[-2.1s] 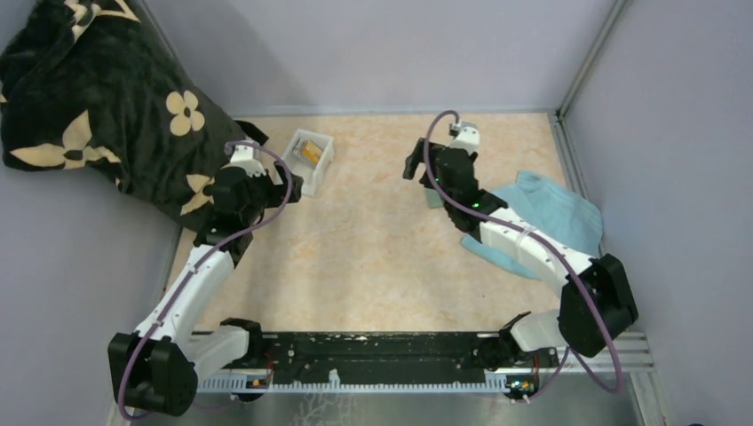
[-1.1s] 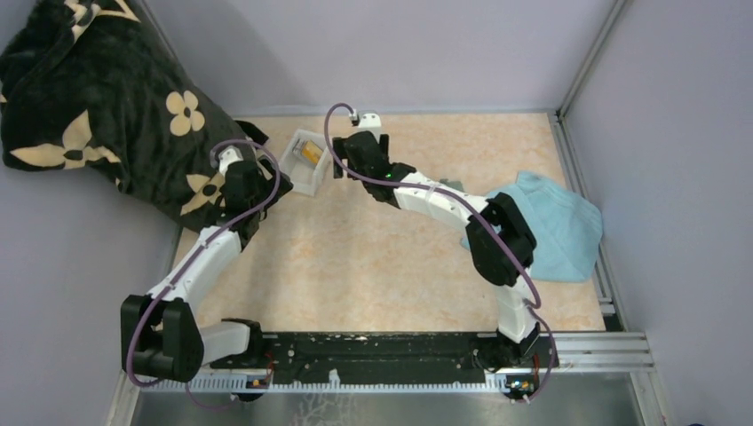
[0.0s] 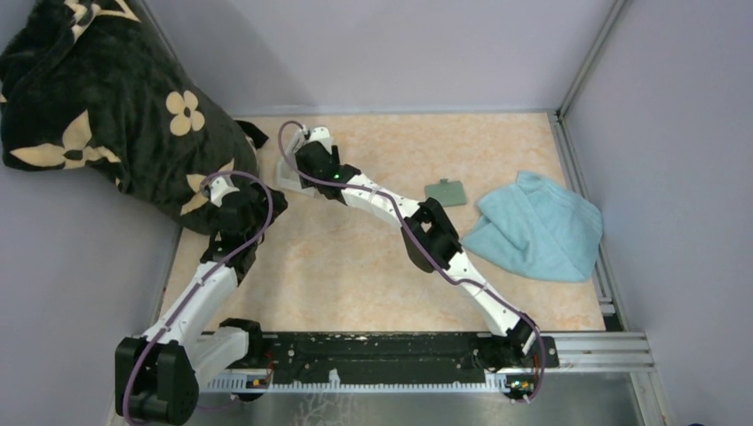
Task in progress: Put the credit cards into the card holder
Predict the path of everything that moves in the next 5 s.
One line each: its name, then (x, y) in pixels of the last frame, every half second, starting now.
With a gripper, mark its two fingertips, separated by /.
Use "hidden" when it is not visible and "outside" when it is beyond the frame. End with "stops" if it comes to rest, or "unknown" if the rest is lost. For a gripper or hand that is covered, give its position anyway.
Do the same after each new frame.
white plastic tray: (304, 162) (308, 168) (334, 175) (362, 188) (368, 196) stops
yellow credit card: hidden (308, 154) (333, 163) (361, 175) (370, 184) stops
grey credit cards: hidden (301, 158) (327, 166) (355, 179) (362, 187) stops
robot's left gripper: (258, 213)/(279, 192) (259, 215)/(280, 195) (266, 215)/(287, 196) (277, 215)/(298, 199) (289, 218)/(310, 206) (307, 220)/(329, 211) (315, 220)/(337, 213) (320, 220)/(342, 213) (322, 221)/(343, 215) stops
robot's right gripper: (306, 177)/(326, 172) (324, 177)/(330, 175) (351, 179)/(355, 178) (380, 192)/(384, 190) (391, 201)/(395, 200) (388, 200)/(400, 196) (416, 177)/(436, 175) (451, 187)/(472, 191) (453, 193)/(471, 200) (453, 187)/(467, 194) (452, 192)/(454, 193)

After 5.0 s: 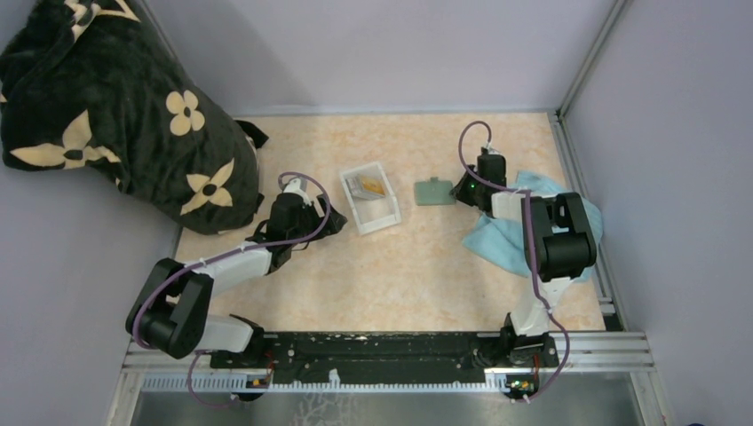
green card holder: (434, 193) (431, 214) (417, 252) (405, 276) (387, 274) (377, 272) (373, 276) (367, 264) stops
robot's left gripper: (325, 225)/(346, 219) (328, 226)/(349, 220) (338, 235)/(357, 232) (350, 256)/(368, 257) (354, 261)/(371, 263) (346, 254)/(366, 256) (358, 259)/(375, 264) (354, 264)/(369, 267) (346, 265)/(362, 268) (353, 272)/(367, 273) (357, 280)/(369, 280)
robot's right gripper: (452, 193)/(453, 193) (449, 208)/(450, 208) (434, 241)/(435, 241) (423, 266)/(423, 266) (397, 253)/(397, 253) (387, 254)/(387, 253) (378, 257)/(378, 256) (370, 243)/(370, 243) (373, 243)/(374, 242) (372, 235)/(379, 229) (374, 222)/(382, 215)

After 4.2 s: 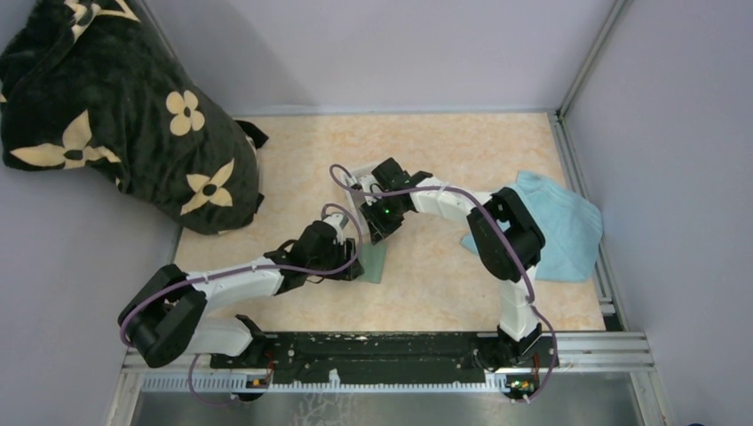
robot's left gripper: (348, 268)/(364, 270) (356, 275)/(369, 276) (358, 276)/(370, 277) (352, 260)/(365, 260) (344, 256)/(359, 256) (330, 225)/(348, 221) (332, 220)/(340, 218) (346, 217)/(351, 216) (345, 211)/(351, 209) (337, 200)/(344, 197) (342, 180)/(350, 177)
robot's right gripper: (373, 242)/(377, 239) (373, 228)/(380, 222) (364, 205)/(373, 197) (354, 184)/(365, 177) (356, 182)/(368, 177) (352, 185)/(364, 181) (352, 185)/(362, 182) (347, 191)/(354, 188) (347, 188)/(353, 185) (351, 183)/(354, 182) (368, 178)/(370, 178)

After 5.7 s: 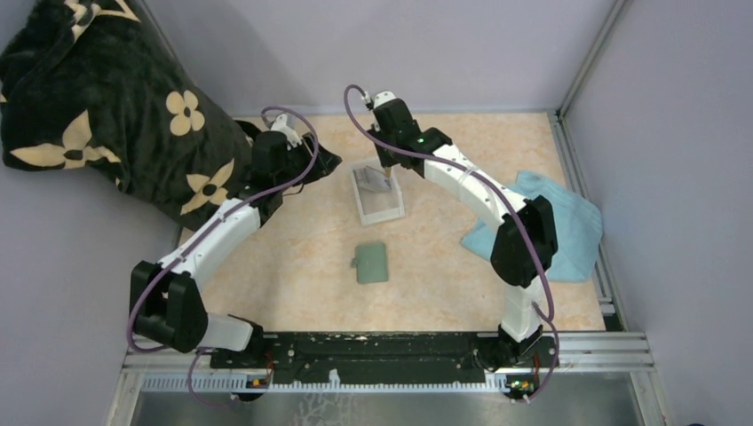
yellow credit card: (387, 169) (398, 192) hidden (387, 227) (385, 231) (380, 238) (372, 234) (364, 231) (354, 229) (341, 235) (341, 241)
robot's left gripper: (328, 163)/(340, 158) (337, 182)/(348, 176) (361, 214)/(368, 205) (371, 234)/(378, 223) (368, 230)/(374, 218) (372, 230)/(377, 218) (380, 230)/(380, 230) (370, 221)/(370, 221) (352, 225)/(352, 225) (334, 232)/(334, 232) (335, 241)/(335, 241)
robot's right gripper: (384, 155)/(384, 155) (398, 182)/(399, 181) (389, 215)/(390, 215) (387, 229)/(387, 229) (384, 234)/(384, 234) (375, 241)/(375, 241) (372, 241)/(372, 240) (373, 255)/(389, 242) (375, 266)/(398, 257) (381, 269)/(406, 265) (378, 246)/(406, 244)

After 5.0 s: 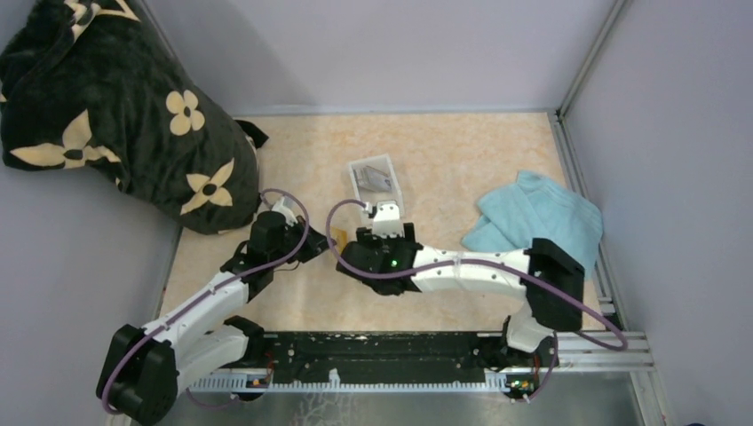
yellow credit card: (341, 241) (332, 251) (331, 254) (335, 253) (335, 253) hidden hidden hidden hidden (341, 261) (358, 263)
robot's left gripper: (335, 241)/(335, 241) (332, 240)/(332, 240) (329, 245)/(329, 245) (331, 254)/(331, 254) (332, 256)/(332, 256) (331, 261)/(331, 261) (330, 264)/(330, 264) (330, 263)/(330, 263) (331, 261)/(331, 261) (334, 257)/(334, 257) (362, 246)/(362, 246)
robot's right gripper: (376, 245)/(404, 243) (347, 236)/(375, 233) (358, 245)/(385, 241) (371, 270)/(400, 260) (365, 273)/(394, 259) (358, 278)/(385, 262) (355, 276)/(382, 260) (360, 273)/(383, 261) (371, 268)/(383, 261) (378, 264)/(393, 255) (391, 257)/(408, 251)

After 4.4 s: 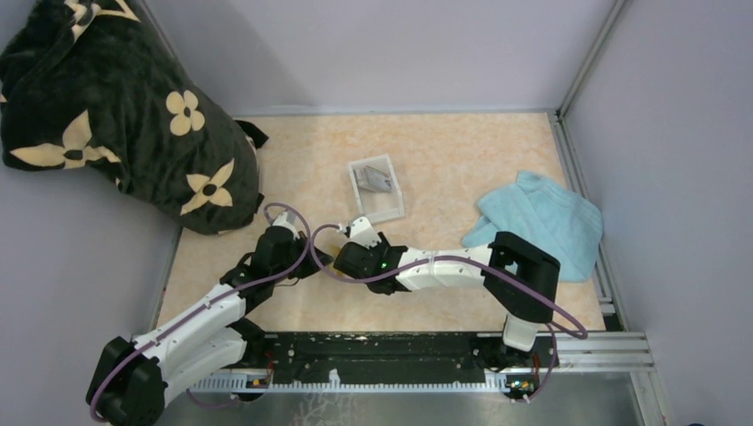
yellow credit card: (338, 261) (355, 262) (372, 263) (369, 260) (361, 262) (357, 267) (359, 266) stops
robot's left gripper: (332, 258)/(332, 258) (354, 247)/(354, 247) (375, 254)/(375, 254) (367, 253)/(367, 253) (357, 256)/(357, 256) stops
robot's right gripper: (376, 264)/(388, 256) (388, 255)/(405, 248) (396, 254)/(412, 250) (393, 257)/(409, 253) (392, 255)/(407, 251) (393, 254)/(407, 250) (394, 254)/(408, 250) (394, 254)/(408, 251) (394, 254)/(407, 251) (395, 253)/(408, 250) (399, 249)/(412, 245)

